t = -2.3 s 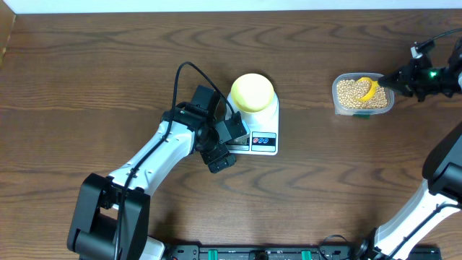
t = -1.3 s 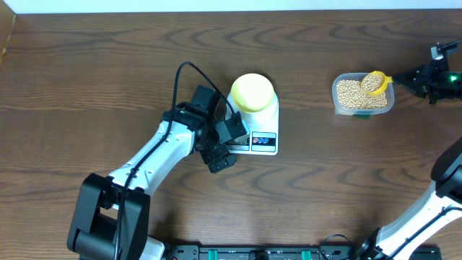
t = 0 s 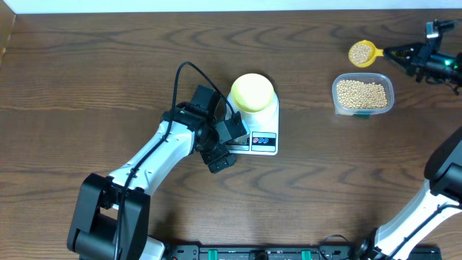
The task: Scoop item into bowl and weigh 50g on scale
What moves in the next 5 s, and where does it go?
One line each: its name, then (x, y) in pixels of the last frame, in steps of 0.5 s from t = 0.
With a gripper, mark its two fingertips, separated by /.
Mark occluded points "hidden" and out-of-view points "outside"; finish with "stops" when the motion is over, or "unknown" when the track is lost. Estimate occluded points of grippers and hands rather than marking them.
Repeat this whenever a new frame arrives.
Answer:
yellow scoop: (365, 53) (338, 47) (307, 49) (284, 55) (266, 62) (258, 65) stops
robot's right gripper: (384, 50)/(384, 50) (354, 40)/(354, 40) (323, 43)/(323, 43) (293, 50)/(293, 50) (278, 54)/(278, 54) (270, 58)/(270, 58) (271, 63)/(271, 63) (266, 65)/(266, 65) (268, 63)/(268, 63) stops

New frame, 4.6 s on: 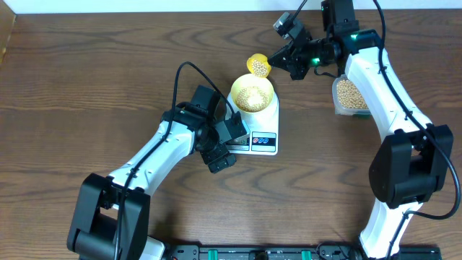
yellow scoop: (260, 65) (260, 65) (257, 68) (254, 71) (253, 72) (252, 69) (254, 52) (292, 12) hidden hidden (353, 31)
robot's right gripper: (269, 61)/(269, 61) (269, 61)/(269, 61) (268, 61)/(268, 61) (259, 71)/(259, 71) (256, 72)/(256, 72) (256, 71)/(256, 71) (259, 56)/(259, 56) outside outside outside (364, 28)/(364, 28)

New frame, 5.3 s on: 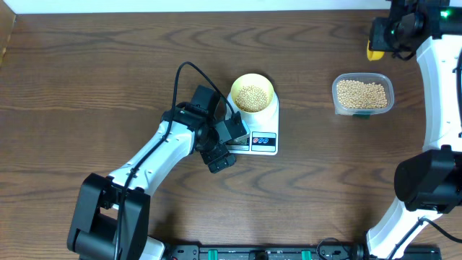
yellow scoop: (375, 49) (372, 71) (366, 86) (366, 87) (370, 82) (375, 77) (369, 65) (348, 51) (302, 45) (274, 52) (258, 61)
robot's right gripper: (379, 40)/(379, 40) (376, 66)/(376, 66) (360, 78)/(360, 78) (367, 75)/(367, 75) (384, 71)/(384, 71) (392, 65)/(392, 65) (390, 54)/(390, 54) (365, 39)/(365, 39) (316, 35)/(316, 35) (286, 41)/(286, 41) (270, 48)/(270, 48)

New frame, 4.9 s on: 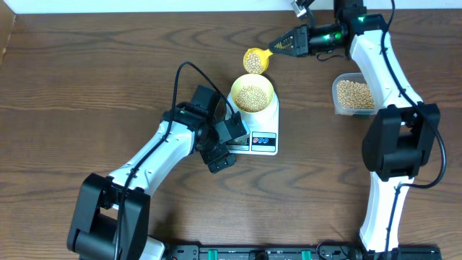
yellow scoop: (258, 60) (258, 63) (258, 66) (255, 70) (253, 72) (250, 70) (254, 69) (254, 66) stops
robot's right gripper: (271, 47)/(271, 47) (268, 55)/(268, 55) (266, 55)/(266, 55) (259, 63)/(259, 63) (260, 63)/(260, 63) (258, 60)/(258, 60) stops

